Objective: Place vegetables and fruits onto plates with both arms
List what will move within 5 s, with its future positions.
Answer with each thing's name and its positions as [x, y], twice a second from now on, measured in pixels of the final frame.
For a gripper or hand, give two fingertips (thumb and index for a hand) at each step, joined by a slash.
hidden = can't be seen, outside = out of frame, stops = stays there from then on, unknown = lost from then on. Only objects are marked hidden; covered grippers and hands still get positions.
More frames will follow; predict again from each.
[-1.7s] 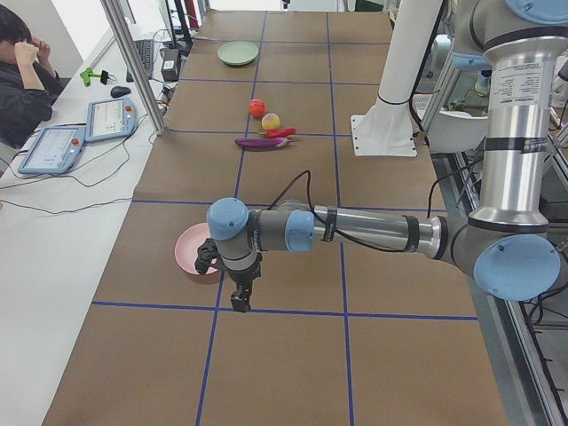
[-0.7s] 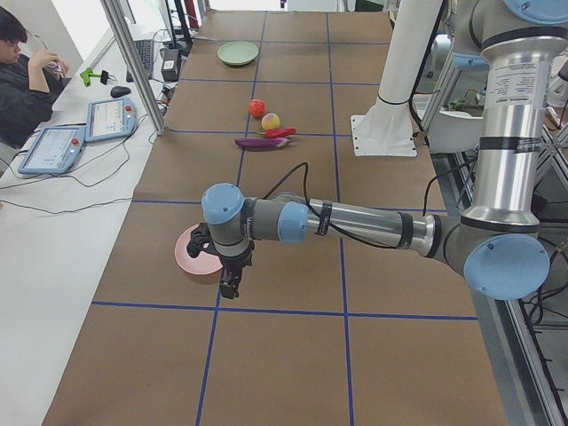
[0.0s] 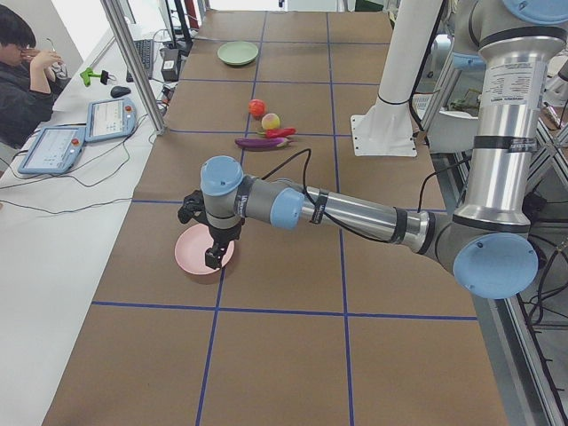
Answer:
robot's left gripper: [218, 265]/[234, 239] [205, 228]/[222, 204] [204, 180]/[219, 157] [215, 135]/[224, 114] [239, 112]/[242, 94] [242, 117]/[242, 100] [238, 129]/[238, 113] [240, 142]/[240, 128] [245, 149]/[245, 135] [249, 150]/[249, 138] [248, 147]/[248, 140]
robot's right gripper: [281, 9]/[283, 4] [281, 9]/[282, 4] [281, 9]/[283, 4] [281, 10]/[283, 4] [281, 10]/[282, 5] [281, 10]/[283, 5] [279, 8]/[281, 5] outside outside outside outside

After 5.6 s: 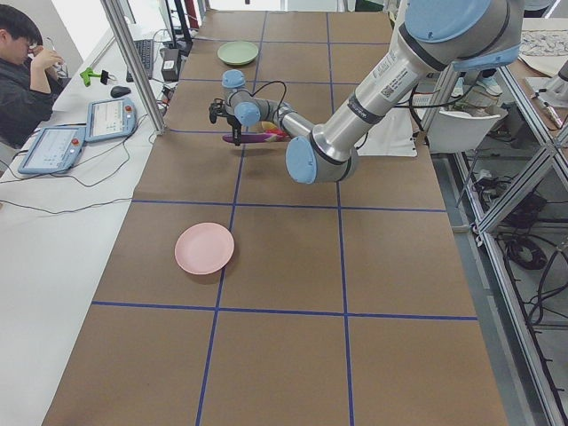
purple eggplant: [251, 138] [242, 137] [234, 137] [218, 148] [201, 159] [189, 169] [184, 176] [182, 185] [181, 195] [181, 204] [189, 219]
hand on the left: [53, 58]/[63, 59] [53, 56]/[62, 59] [52, 55]/[61, 58] [51, 53]/[60, 57] [50, 52]/[58, 56] [50, 50]/[57, 56] [50, 50]/[57, 56] [48, 50]/[56, 56] [46, 50]/[55, 56] [43, 49]/[52, 55] [41, 48]/[50, 54]
hand on the right: [39, 53]/[32, 50] [43, 55]/[42, 50] [48, 56]/[52, 51] [49, 58]/[54, 53] [50, 59]/[55, 56] stops
robot's left gripper: [237, 146]/[238, 139] [230, 146]/[231, 139] [220, 145]/[220, 138] [203, 152]/[204, 145] [184, 167]/[186, 160] [171, 177]/[173, 170] [164, 188]/[167, 181] [163, 199]/[167, 192] [162, 201]/[166, 194] [161, 212]/[165, 205] [164, 229]/[168, 222]
robot's right gripper: [248, 6]/[256, 2] [249, 44]/[256, 37] [252, 69]/[256, 61] [247, 87]/[251, 78] [243, 99]/[247, 89] [247, 105]/[250, 95] [250, 111]/[253, 99] [251, 113]/[253, 101] [252, 114]/[255, 102] [255, 117]/[258, 104] [254, 111]/[256, 101]

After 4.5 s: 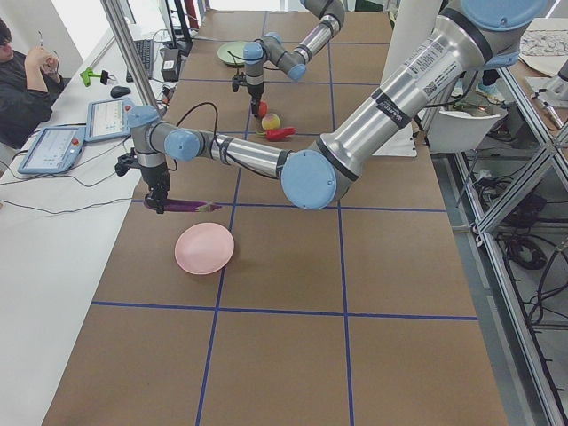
purple eggplant: [181, 205] [190, 220] [198, 235] [204, 247] [202, 253] [201, 258] stops
red apple: [259, 108] [253, 98] [246, 88] [240, 78] [234, 68] [229, 58] [225, 51] hidden hidden hidden hidden
hand on the right: [48, 62]/[54, 59] [49, 63]/[56, 59] [50, 63]/[57, 59] [50, 63]/[57, 59] [48, 61]/[53, 56] [46, 59]/[48, 53] [45, 57]/[46, 51] stops
robot's left gripper: [161, 213]/[165, 206] [165, 230]/[169, 224] [178, 246]/[183, 240] [184, 255]/[190, 248] [175, 255]/[188, 239] [171, 230]/[183, 212] [177, 175]/[188, 158] [194, 124]/[201, 107] [222, 94]/[222, 77] [240, 89]/[239, 74] [245, 92]/[244, 78]
robot's right gripper: [256, 117]/[258, 104] [253, 110]/[256, 100] [244, 97]/[247, 87] [234, 84]/[239, 75] [226, 72]/[231, 63] [223, 66]/[228, 57] [221, 56]/[223, 45] [221, 53]/[222, 41] [222, 53]/[222, 41] [228, 52]/[228, 40] [233, 55]/[233, 42]

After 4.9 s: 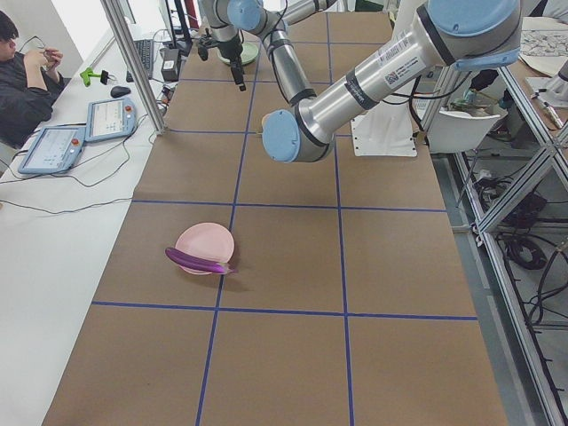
red chili pepper: hidden hidden hidden [279, 133] [279, 133] [279, 133] [279, 133] [272, 131] [260, 130] [238, 136] [223, 146]
robot's left gripper: [244, 91]/[243, 76] [254, 99]/[253, 85] [269, 108]/[268, 95] [282, 118]/[280, 105] [286, 127]/[284, 114] [286, 135]/[285, 123] [286, 140]/[286, 130] [282, 133]/[281, 129] [266, 134]/[265, 131] [247, 139]/[247, 135] [230, 147]/[231, 142]
robot's right gripper: [232, 54]/[232, 41] [233, 57]/[233, 44] [231, 54]/[231, 43] [228, 46]/[229, 36] [228, 30]/[231, 23] [231, 17]/[235, 11] [231, 12]/[236, 8] [230, 8]/[235, 4] [230, 3]/[236, 2] [234, 27]/[242, 24] [247, 60]/[251, 53]

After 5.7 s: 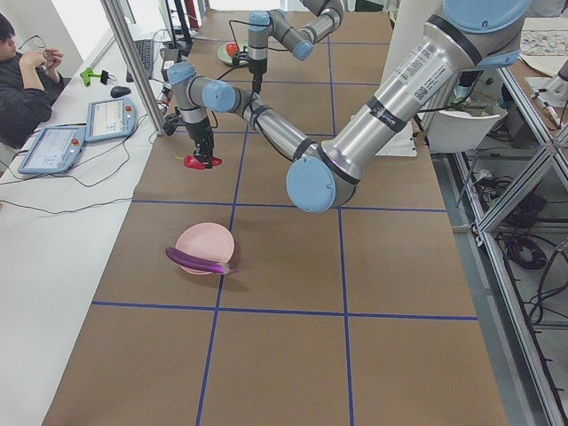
red chili pepper: [201, 162] [193, 182] [188, 201] [186, 220] [187, 232] [190, 240] [191, 244] [192, 247] stops
yellow peach: hidden hidden [271, 122] [271, 122] [271, 122] [271, 122] [267, 116] [263, 109] [259, 102] [252, 79] [245, 55]
hand on the left: [39, 54]/[45, 56] [40, 55]/[46, 56] [40, 55]/[47, 57] [41, 54]/[48, 56] [41, 50]/[48, 53] [39, 44]/[47, 48] [43, 44]/[51, 48] [47, 45]/[55, 49] [50, 46]/[59, 49] stops
hand on the right: [47, 55]/[49, 49] [48, 56]/[49, 50] [48, 57]/[50, 52] [49, 57]/[52, 52] [48, 58]/[53, 53] [47, 58]/[53, 55] [48, 59]/[55, 56] stops
robot's left gripper: [210, 168]/[212, 163] [201, 187]/[203, 183] [196, 208]/[199, 205] [194, 227]/[197, 223] [193, 240]/[196, 237] [197, 246]/[200, 243] [195, 250]/[201, 245] [188, 245]/[202, 234] [185, 237]/[200, 226] [190, 228]/[204, 216] [204, 210]/[217, 195]
robot's right gripper: [255, 101]/[257, 91] [262, 114]/[263, 103] [265, 119]/[266, 107] [267, 121]/[267, 109] [269, 124]/[269, 111] [269, 126]/[269, 114] [269, 127]/[269, 115] [268, 126]/[268, 116] [259, 108]/[260, 99] [247, 72]/[249, 63] [241, 50]/[240, 41]

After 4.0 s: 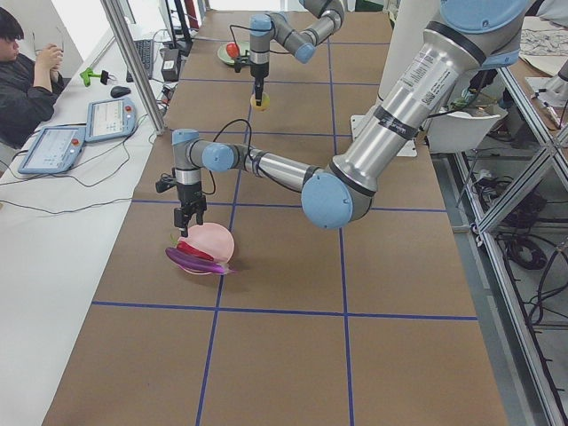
yellow peach: [259, 101] [252, 77] [245, 54] [240, 38] [242, 42] [243, 46] [246, 49] stops
hand on the left: [51, 46]/[59, 49] [50, 46]/[59, 49] [50, 47]/[59, 50] [51, 48]/[60, 51] [54, 50]/[63, 51] [57, 52]/[66, 52] [53, 50]/[62, 50] [47, 45]/[54, 46] [43, 46]/[50, 49] stops
hand on the right: [51, 60]/[59, 58] [51, 61]/[58, 58] [51, 61]/[57, 58] [50, 60]/[56, 57] [49, 57]/[54, 53] [48, 54]/[51, 49] [48, 54]/[51, 48] [47, 54]/[51, 50] [45, 51]/[48, 46] stops
robot's left gripper: [185, 236]/[200, 225] [191, 227]/[205, 215] [204, 208]/[217, 193] [195, 204]/[209, 186] [193, 234]/[207, 211] [193, 257]/[210, 231] [195, 260]/[212, 234] [193, 263]/[210, 237] [206, 279]/[221, 250] [224, 298]/[238, 269] [240, 314]/[252, 284]
robot's right gripper: [258, 105]/[259, 96] [246, 70]/[248, 61] [241, 49]/[240, 39] [238, 43]/[236, 33] [238, 50]/[236, 40] [244, 51]/[241, 42] [247, 54]/[245, 45] [248, 48]/[247, 40] [253, 29]/[253, 22] [263, 19]/[264, 13] [271, 12]/[272, 7]

